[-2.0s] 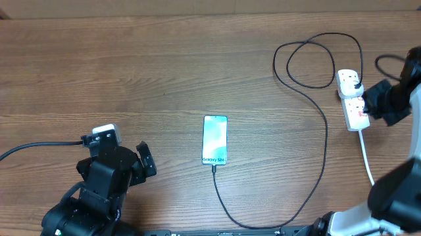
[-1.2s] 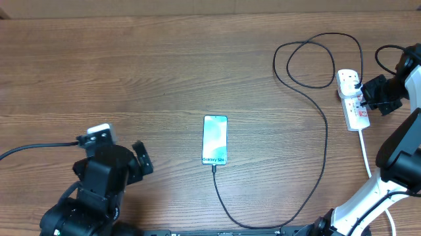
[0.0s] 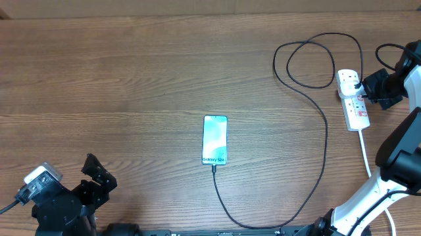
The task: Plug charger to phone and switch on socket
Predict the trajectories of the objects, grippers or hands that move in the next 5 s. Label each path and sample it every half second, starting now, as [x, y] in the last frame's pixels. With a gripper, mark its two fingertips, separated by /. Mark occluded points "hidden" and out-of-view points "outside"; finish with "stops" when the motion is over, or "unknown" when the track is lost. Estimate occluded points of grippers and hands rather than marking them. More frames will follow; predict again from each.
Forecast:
robot's left gripper: [58, 184]/[92, 156] [58, 184]/[92, 156] [58, 184]/[92, 156] [58, 184]/[92, 156] [58, 184]/[92, 156] [58, 184]/[92, 156] [58, 184]/[92, 156] [51, 194]/[84, 165] [39, 218]/[70, 188] [45, 229]/[76, 199] [46, 217]/[76, 191]
robot's right gripper: [364, 96]/[364, 96] [361, 100]/[361, 100] [361, 99]/[361, 99] [365, 94]/[365, 94] [366, 96]/[366, 96] [364, 97]/[364, 97] [359, 99]/[359, 99] [370, 100]/[370, 100] outside outside outside

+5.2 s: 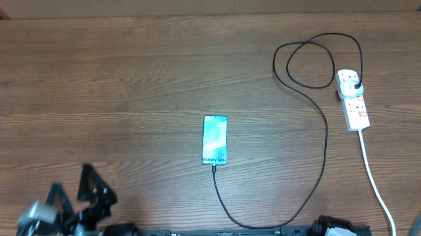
robot's left gripper: [58, 184]/[87, 164] [93, 139]/[124, 130] [106, 143]/[136, 135] [106, 143]/[136, 135] [106, 143]/[136, 135] [106, 143]/[136, 135] [117, 141]/[147, 136] [117, 141]/[147, 136] [114, 139]/[149, 139] stops
robot's right gripper: outside outside outside outside outside outside outside outside outside outside [390, 130]/outside

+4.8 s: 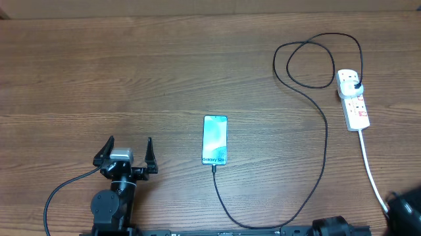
robot's right gripper: outside [356, 121]/[390, 130] [326, 122]/[358, 132] [317, 127]/[348, 137] [317, 127]/[348, 137] [317, 127]/[348, 137] [336, 126]/[365, 141] [322, 127]/[354, 136] [308, 131]/[344, 131] stops

